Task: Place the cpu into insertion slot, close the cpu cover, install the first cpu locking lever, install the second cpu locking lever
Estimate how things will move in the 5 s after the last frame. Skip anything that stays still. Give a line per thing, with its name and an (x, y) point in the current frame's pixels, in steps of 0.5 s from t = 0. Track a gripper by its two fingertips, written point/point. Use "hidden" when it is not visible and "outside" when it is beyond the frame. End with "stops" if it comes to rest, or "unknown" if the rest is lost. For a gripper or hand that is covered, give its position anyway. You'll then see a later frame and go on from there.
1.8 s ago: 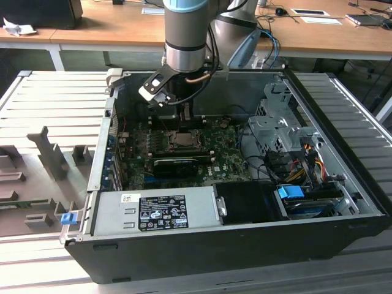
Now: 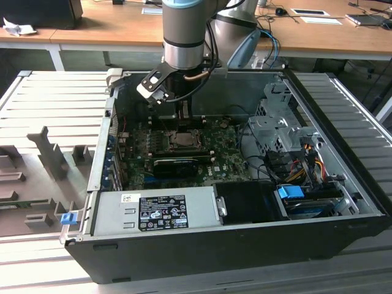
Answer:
gripper: (183, 135)/(183, 135) (183, 135)/(183, 134) (183, 132)/(183, 132) (183, 127)/(183, 127) (183, 123)/(183, 123) stops

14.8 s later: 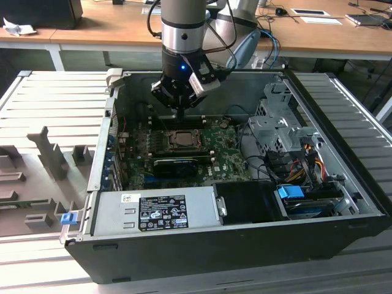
metal cpu locking lever: (161, 121) (161, 121) (161, 121) (161, 121) (161, 121) (162, 120) (163, 119) (174, 123) (181, 125) stops
gripper: (180, 125)/(180, 125) (164, 127)/(164, 127) (156, 128)/(155, 128) (152, 127)/(152, 127) (151, 124)/(151, 124) (151, 122)/(151, 122) (156, 122)/(156, 122) (165, 122)/(165, 122) (176, 122)/(176, 122) (176, 124)/(176, 124) (179, 125)/(178, 125)

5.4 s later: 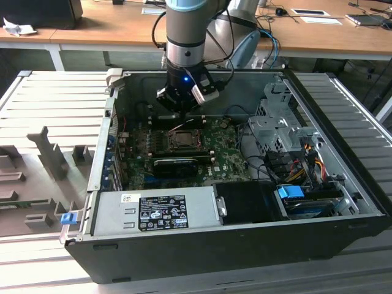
gripper: (182, 126)/(182, 126) (185, 128)/(184, 128) (187, 128)/(187, 128) (189, 129)/(188, 129) (189, 130)/(189, 130) (189, 131)/(189, 131) (189, 133)/(189, 133) (190, 134)/(189, 134) (190, 133)/(190, 133) (190, 128)/(190, 128) (190, 129)/(190, 129)

